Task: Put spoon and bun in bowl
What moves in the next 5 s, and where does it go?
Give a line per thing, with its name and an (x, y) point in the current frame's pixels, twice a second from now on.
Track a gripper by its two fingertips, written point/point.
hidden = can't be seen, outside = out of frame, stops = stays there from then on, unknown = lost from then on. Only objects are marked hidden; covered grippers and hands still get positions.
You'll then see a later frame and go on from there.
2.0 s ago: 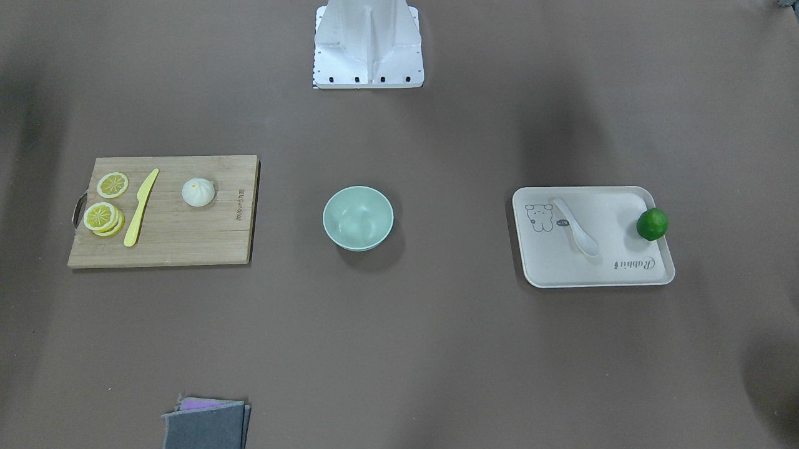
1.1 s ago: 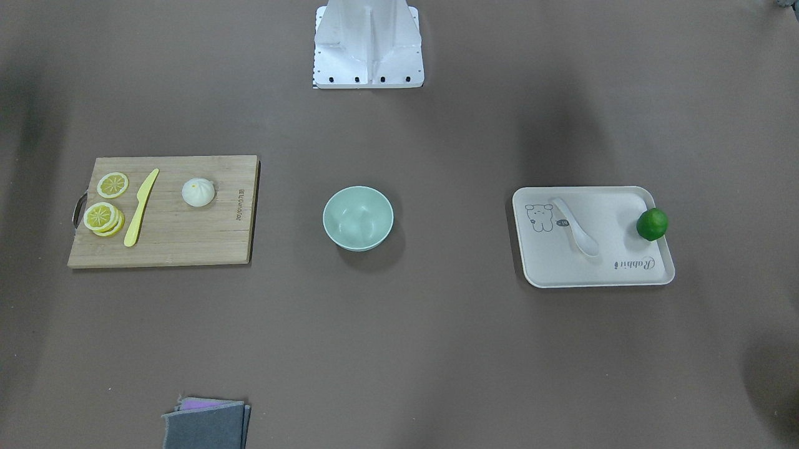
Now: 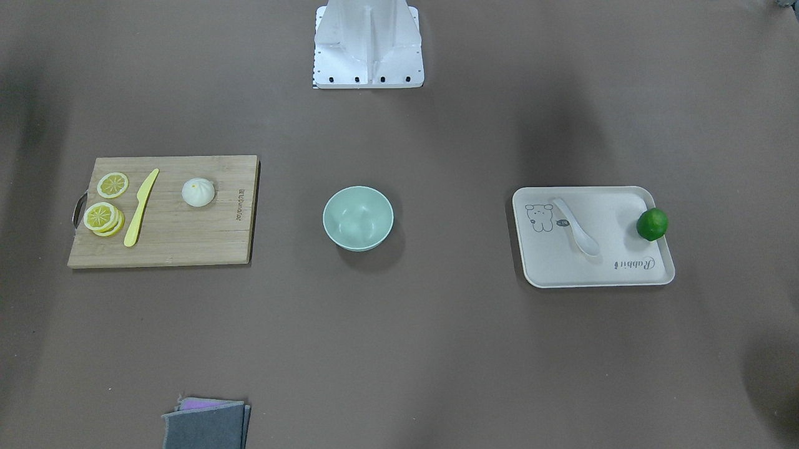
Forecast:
robot's left gripper: outside outside outside outside/(779, 166) (762, 199)/(710, 192) (679, 217)/(629, 207) (627, 227)/(577, 221) (611, 221)/(564, 222) (610, 220)/(568, 221) (600, 219)/(560, 220) (588, 216)/(551, 216)

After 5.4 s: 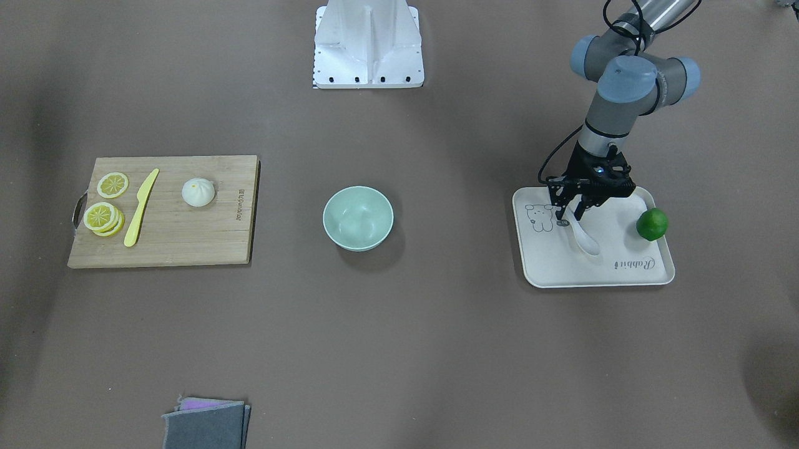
white ceramic spoon: (578, 229) (572, 232) (566, 234) (519, 227) (457, 216) (414, 205) (393, 191) (373, 178) (360, 173) (360, 184) (361, 195)
robot's left gripper: (578, 219)/(557, 218) (573, 220)/(566, 220) (545, 219)/(537, 218) (463, 199)/(454, 198) (429, 191)/(421, 190) (419, 192)/(410, 191) (391, 171)/(382, 169) (374, 157)/(366, 155) (365, 157)/(357, 155) (370, 172)/(362, 170) (369, 179)/(360, 177)
robot's right gripper: outside outside outside (14, 161)/outside (123, 180)/(75, 178) (192, 183)/(147, 178) (210, 192)/(166, 188) (215, 196)/(172, 191) (220, 194)/(177, 189) (220, 193)/(180, 189) (210, 193)/(196, 192)

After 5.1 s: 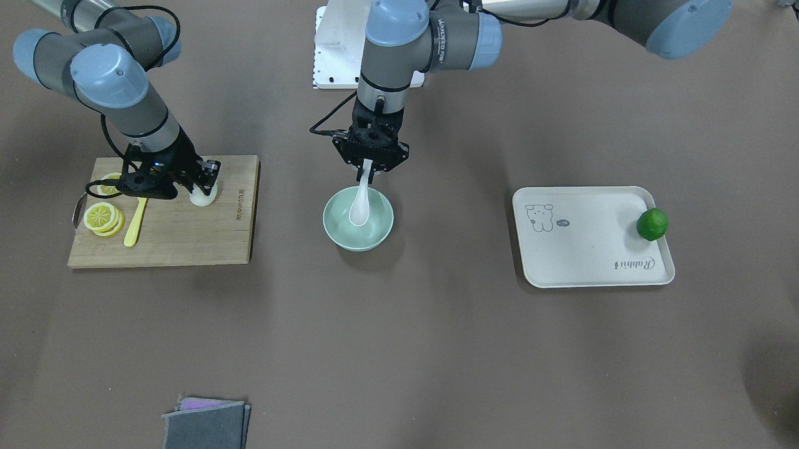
white ceramic spoon: (361, 197) (360, 212) stops
white round bun: (202, 192) (210, 185) (246, 194) (287, 206) (320, 216) (336, 223) (351, 229) stops
robot's left gripper: (369, 182)/(361, 180) (368, 194)/(359, 193) (384, 213)/(347, 207) (474, 216)/(426, 203) (626, 221)/(573, 204) (671, 226)/(615, 208) (672, 229)/(616, 211) (675, 238)/(620, 222) (748, 240)/(690, 227) outside/(772, 208) outside
robot's right gripper: (210, 192)/(197, 191) (214, 184)/(207, 183) (226, 186)/(220, 185) (271, 198)/(265, 198) (341, 214)/(335, 214) (372, 220)/(356, 220) (389, 212)/(346, 211) (276, 229)/(222, 226) (31, 254)/outside outside outside

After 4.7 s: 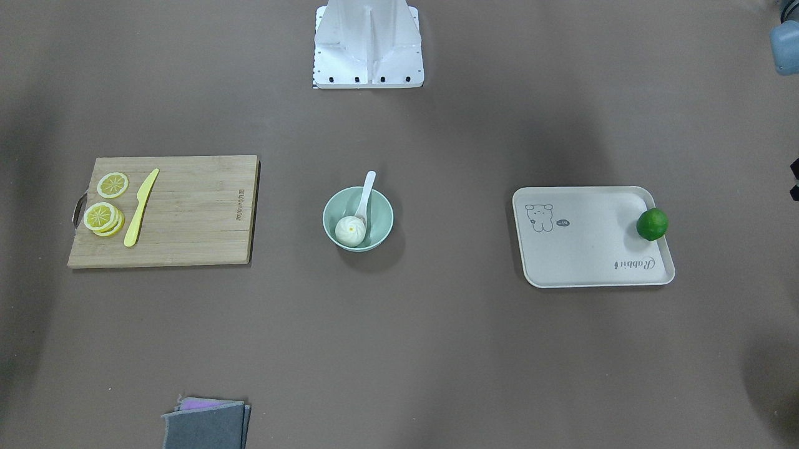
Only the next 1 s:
robot's left gripper: outside/(795, 198) outside outside

